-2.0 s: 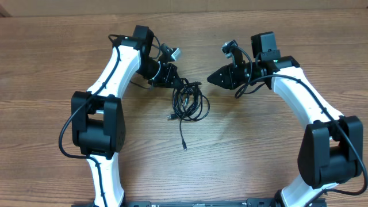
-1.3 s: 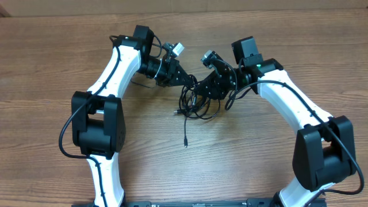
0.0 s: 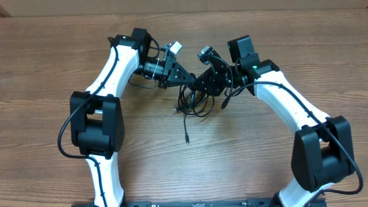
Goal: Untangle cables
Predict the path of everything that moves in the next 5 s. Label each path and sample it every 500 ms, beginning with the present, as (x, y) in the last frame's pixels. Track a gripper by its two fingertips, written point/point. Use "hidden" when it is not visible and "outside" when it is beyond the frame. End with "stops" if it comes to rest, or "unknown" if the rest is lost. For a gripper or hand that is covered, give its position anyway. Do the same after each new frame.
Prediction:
thin black cable with silver plug: (193, 102) (193, 101) (205, 100) (210, 95) (199, 97) (198, 91) (195, 91) (194, 93) (197, 97) (201, 96) (201, 95)
coiled black cable: (190, 95) (189, 95) (199, 94) (202, 90) (190, 89) (187, 90) (187, 91) (189, 94) (193, 97) (196, 97) (197, 97)
robot's left gripper: (195, 80)/(195, 80) (194, 77)/(194, 77) (194, 83)/(194, 83) (186, 90)/(186, 90) (174, 99)/(174, 99) (170, 102)/(176, 101) (165, 92)/(174, 92) (173, 93)/(176, 93) (184, 101)/(184, 101) (187, 93)/(188, 92) (180, 84)/(191, 84)
robot's right gripper: (192, 86)/(196, 81) (190, 83)/(190, 83) (203, 77)/(203, 77) (209, 70)/(209, 70) (227, 57)/(227, 57) (228, 71)/(229, 71) (221, 84)/(223, 84) (206, 95)/(208, 95) (203, 100)/(209, 101) (201, 103)/(207, 105) (209, 102)/(212, 103)

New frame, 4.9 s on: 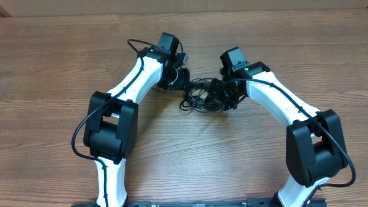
thin black cable with silver plug: (201, 95) (201, 95) (200, 97) (200, 98) (201, 100) (201, 101) (206, 102) (202, 94) (199, 88) stops
coiled black cable: (197, 97) (197, 98) (196, 100) (196, 101) (197, 103) (198, 104) (201, 105) (198, 98) stops
robot's left gripper: (179, 86)/(190, 86) (185, 91)/(188, 91) (183, 101)/(183, 101) (182, 94)/(183, 94) (185, 98)/(185, 98) (185, 98)/(186, 98) (185, 98)/(185, 98) (180, 97)/(181, 97) (175, 98)/(182, 98) (175, 92)/(188, 93) (181, 88)/(193, 89)
robot's right gripper: (207, 102)/(211, 104) (213, 103)/(213, 103) (212, 84)/(216, 86) (203, 97)/(208, 99) (192, 106)/(197, 108) (194, 106)/(199, 108) (201, 112)/(201, 112) (209, 101)/(209, 101) (208, 87)/(211, 88) (210, 95)/(217, 96) (214, 98)/(216, 99)

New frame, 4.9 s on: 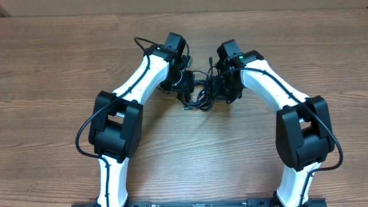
thin black cable with silver plug: (201, 89) (202, 91) (204, 92) (206, 92) (204, 90) (200, 89) (200, 89) (198, 92) (187, 93) (176, 91) (173, 90)
coiled black cable: (196, 95) (200, 98) (202, 98) (205, 95) (206, 92) (202, 92) (202, 92) (199, 92) (186, 91) (174, 90) (171, 90)
robot's left gripper: (179, 89)/(193, 90) (185, 91)/(197, 93) (181, 90)/(193, 91) (181, 90)/(192, 91) (171, 88)/(183, 89) (152, 87)/(165, 86) (182, 87)/(195, 88) (191, 93)/(192, 93) (174, 93)/(175, 93) (148, 90)/(150, 89) (161, 89)/(161, 89)
robot's right gripper: (213, 98)/(217, 98) (210, 99)/(215, 100) (219, 104)/(226, 104) (230, 105)/(237, 104) (229, 97)/(238, 97) (220, 104)/(230, 103) (218, 106)/(230, 105) (224, 103)/(236, 104) (222, 105)/(234, 105) (229, 107)/(242, 106) (208, 106)/(221, 106)

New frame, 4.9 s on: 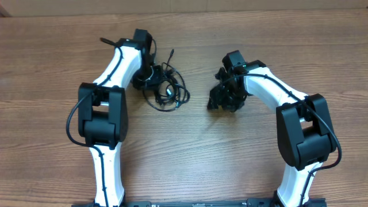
thin black cable with silver plug: (168, 89) (190, 96) (196, 98) (199, 98) (200, 98) (202, 97) (196, 94) (191, 90) stops
coiled black cable: (167, 89) (188, 94) (193, 95) (194, 94) (193, 93) (188, 92) (182, 91) (177, 89) stops
robot's left gripper: (156, 89)/(157, 89) (182, 93)/(182, 93) (184, 93)/(184, 93) (182, 93)/(182, 93) (180, 93)/(180, 93) (173, 92)/(173, 92) (171, 92)/(171, 92) (163, 91)/(163, 91) (162, 91)/(163, 91) (163, 90)/(163, 90) (167, 89)/(167, 89)
robot's right gripper: (210, 108)/(223, 108) (211, 105)/(222, 104) (220, 108)/(231, 107) (224, 109)/(236, 108) (231, 108)/(242, 107) (240, 105)/(252, 104) (239, 104)/(254, 104) (225, 83)/(242, 84) (217, 82)/(230, 83) (213, 87)/(223, 86) (215, 85)/(222, 84)

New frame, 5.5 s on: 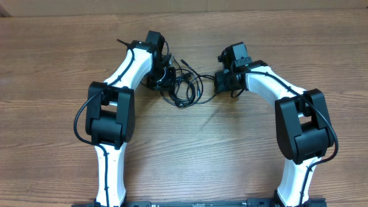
thin black cable with silver plug: (190, 89) (191, 89) (196, 87) (197, 89) (198, 90) (198, 92) (197, 92) (197, 92) (197, 93) (197, 93) (195, 86)
robot's right gripper: (216, 85)/(221, 85) (215, 85)/(217, 85) (226, 82)/(226, 82) (226, 69)/(226, 69) (219, 70)/(219, 70) (212, 72)/(225, 69) (202, 83)/(209, 83) (188, 88)/(192, 88) (186, 94)/(192, 94) (187, 94)/(193, 94) (185, 96)/(185, 96)

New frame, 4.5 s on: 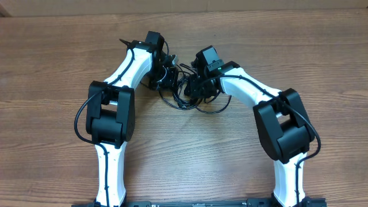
thin black cable with silver plug: (197, 93) (195, 86) (193, 78) (191, 71) (194, 63) (207, 65) (219, 69) (227, 67) (239, 79) (236, 92) (238, 103)
coiled black cable: (186, 91) (184, 89) (183, 87) (181, 86) (181, 84) (182, 84) (184, 83) (185, 85) (186, 89) stops
robot's right gripper: (187, 94)/(193, 94) (185, 96)/(185, 96) (192, 69)/(192, 69) (204, 55)/(204, 55) (207, 51)/(207, 51) (228, 41)/(228, 41) (256, 36)/(256, 36) (264, 35)/(264, 35) (313, 24)/(313, 24) (331, 50)/(331, 50) (315, 74)/(324, 88)

